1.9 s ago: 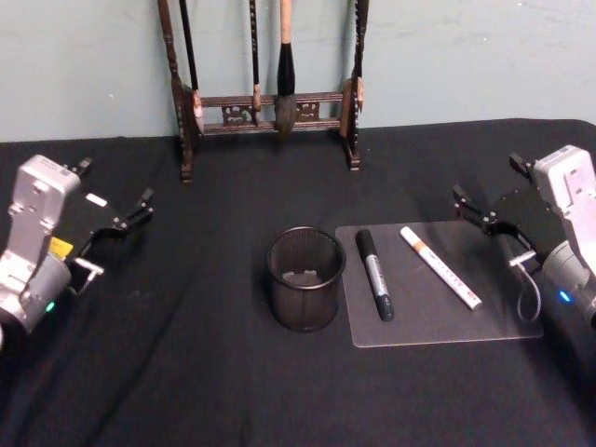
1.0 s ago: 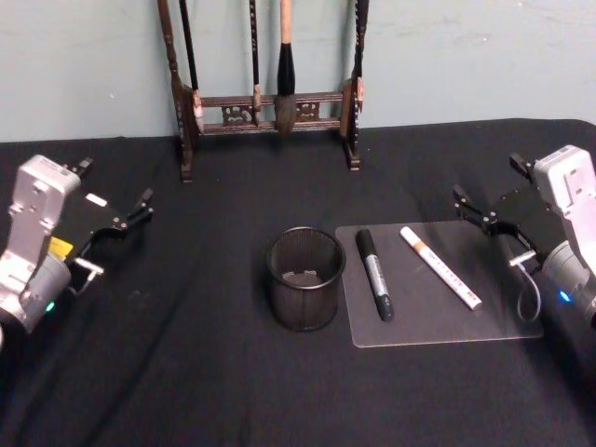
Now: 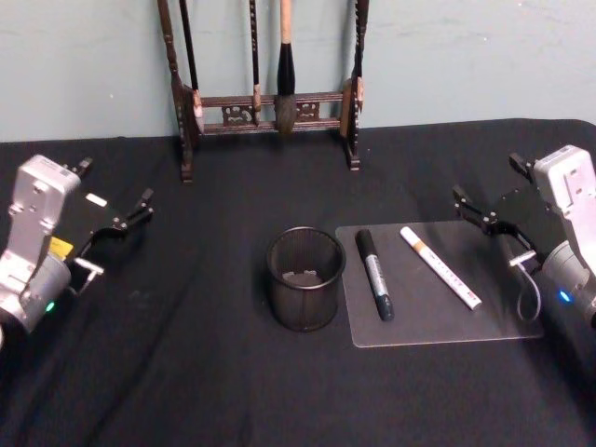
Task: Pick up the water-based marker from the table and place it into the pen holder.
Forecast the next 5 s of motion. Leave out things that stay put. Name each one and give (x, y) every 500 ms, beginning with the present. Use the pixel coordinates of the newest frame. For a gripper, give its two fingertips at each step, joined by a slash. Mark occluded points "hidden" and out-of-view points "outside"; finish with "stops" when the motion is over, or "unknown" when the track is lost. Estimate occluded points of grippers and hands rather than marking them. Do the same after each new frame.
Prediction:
robot's right gripper: (460, 194)/(515, 164) (460, 194)/(515, 164) (454, 199)/(507, 169) (431, 222)/(478, 194) (408, 241)/(450, 212) (405, 264)/(444, 234) (406, 275)/(444, 245) (407, 274)/(445, 245) (408, 275)/(446, 246) stops

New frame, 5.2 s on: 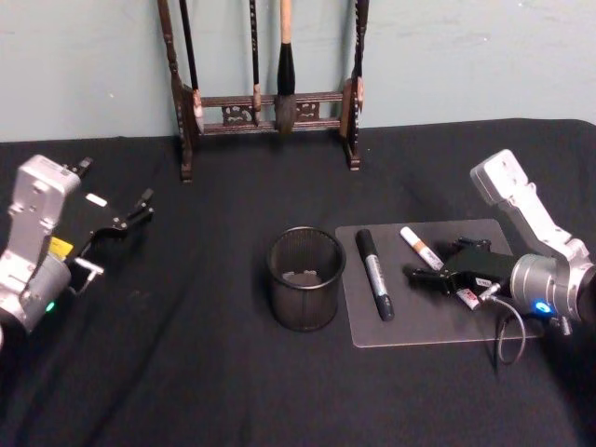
white paint marker: (441, 267) (437, 269) (436, 266) (423, 210) (390, 185) (347, 190) (304, 195) (288, 207) (284, 216) (285, 230) (293, 260)
robot's right gripper: (412, 273)/(441, 251) (422, 266)/(433, 258) (424, 262)/(432, 257) (415, 205)/(424, 199) (381, 151)/(390, 145) (313, 163)/(322, 156) (287, 188)/(295, 181) (278, 202)/(286, 196) (274, 215)/(281, 208) (271, 216)/(282, 206) (260, 223)/(290, 196)

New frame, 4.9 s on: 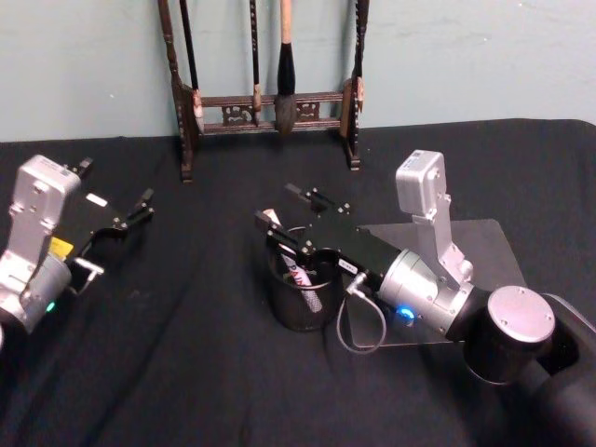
robot's right gripper: (262, 221)/(288, 198) (263, 222)/(304, 186) (317, 195)/(361, 163) (369, 210)/(414, 184) (361, 253)/(403, 223) (356, 266)/(397, 237) (351, 268)/(392, 239) (350, 271)/(391, 243) (349, 273)/(389, 244) (355, 267)/(382, 248) (365, 261)/(375, 254)

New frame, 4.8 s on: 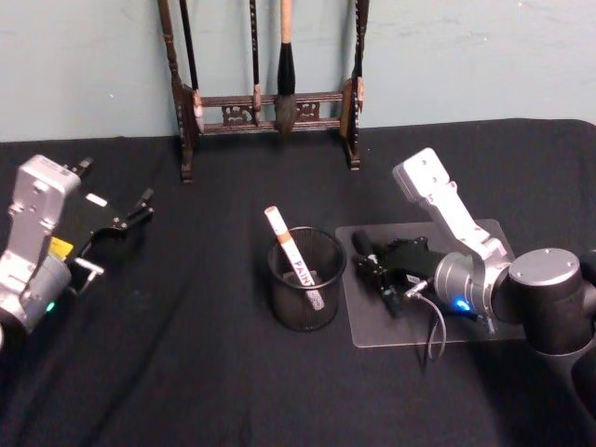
white paint marker: (294, 258) (294, 258) (294, 258) (294, 258) (294, 258) (294, 260) (294, 261) (293, 266) (291, 272) stops
black marker: (376, 273) (378, 267) (377, 232) (364, 187) (307, 187) (295, 206) (285, 223) (289, 235) (298, 261) stops
robot's right gripper: (361, 264)/(377, 252) (365, 261)/(375, 254) (362, 221)/(373, 214) (350, 167)/(361, 159) (291, 173)/(302, 164) (272, 195)/(282, 187) (267, 208)/(277, 200) (269, 212)/(279, 203) (260, 217)/(284, 196) (254, 223)/(295, 189) (310, 177)/(357, 149)

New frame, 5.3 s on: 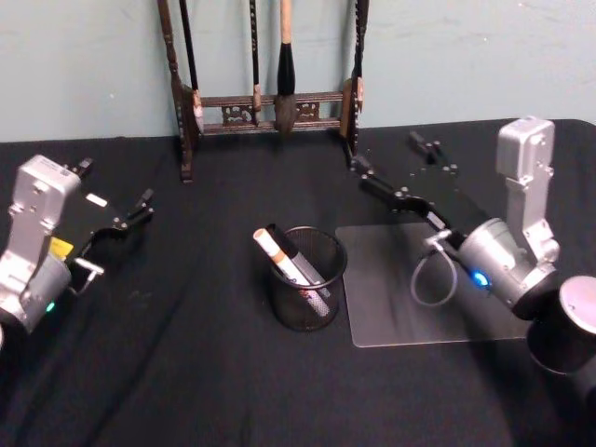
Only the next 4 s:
robot's right gripper: (359, 167)/(410, 144) (409, 189)/(462, 165) (414, 209)/(466, 185) stops

